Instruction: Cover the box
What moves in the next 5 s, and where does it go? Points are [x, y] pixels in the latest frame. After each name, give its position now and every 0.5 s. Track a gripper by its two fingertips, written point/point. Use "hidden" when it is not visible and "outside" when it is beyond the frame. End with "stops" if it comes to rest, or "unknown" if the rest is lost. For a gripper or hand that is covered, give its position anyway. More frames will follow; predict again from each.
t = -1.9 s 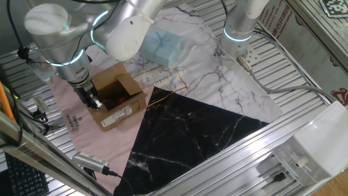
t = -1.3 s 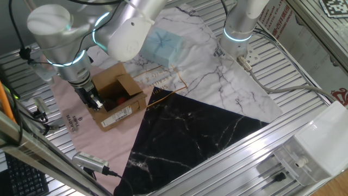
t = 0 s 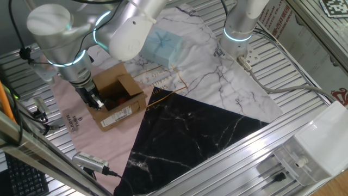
gripper: [98, 109]/[98, 109] [100, 107]/[100, 107] [103, 105]/[103, 105] [110, 105]/[110, 105] [117, 110]/[117, 110] [121, 112]/[121, 112] [122, 111]/[122, 111] [122, 110]/[122, 110] [121, 106]/[121, 106] [121, 104]/[121, 104] [120, 102]/[120, 102]

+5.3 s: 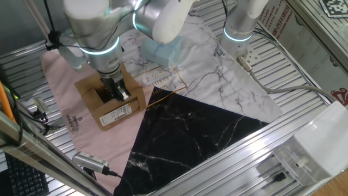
gripper: [120, 102]/[120, 102] [119, 98]/[119, 98] [119, 96]/[119, 96] [119, 96]/[119, 96] [119, 92]/[119, 92] [119, 92]/[119, 92] [124, 89]/[124, 89] [127, 87]/[127, 87] [126, 88]/[126, 88] [126, 89]/[126, 89] [126, 92]/[126, 92]

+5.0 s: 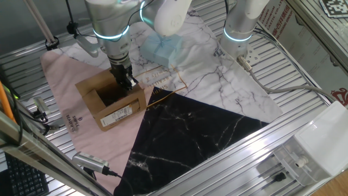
gripper: [128, 92]/[128, 92] [129, 92]/[129, 92] [129, 92]/[129, 92] [122, 92]/[122, 92] [112, 94]/[112, 94] [96, 104]/[96, 104] [98, 105]/[98, 105] [99, 106]/[99, 106] [101, 104]/[101, 104] [109, 96]/[109, 96] [113, 97]/[113, 97]

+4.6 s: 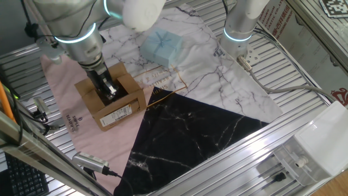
gripper: [110, 96]/[110, 96] [114, 98]/[114, 98] [119, 101]/[119, 101] [120, 102]/[120, 102] [119, 100]/[119, 100] [118, 96]/[118, 96] [118, 96]/[118, 96] [119, 95]/[119, 95] [118, 94]/[118, 94] stops

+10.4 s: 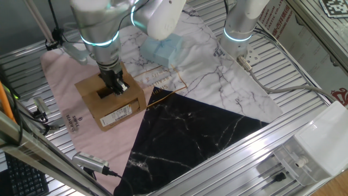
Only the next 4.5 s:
gripper: [117, 96]/[117, 96] [119, 98]/[119, 98] [119, 99]/[119, 99] [120, 99]/[120, 99] [120, 100]/[120, 100] [120, 100]/[120, 100] [120, 98]/[120, 98] [119, 94]/[119, 94] [117, 89]/[117, 89] [111, 86]/[111, 86]

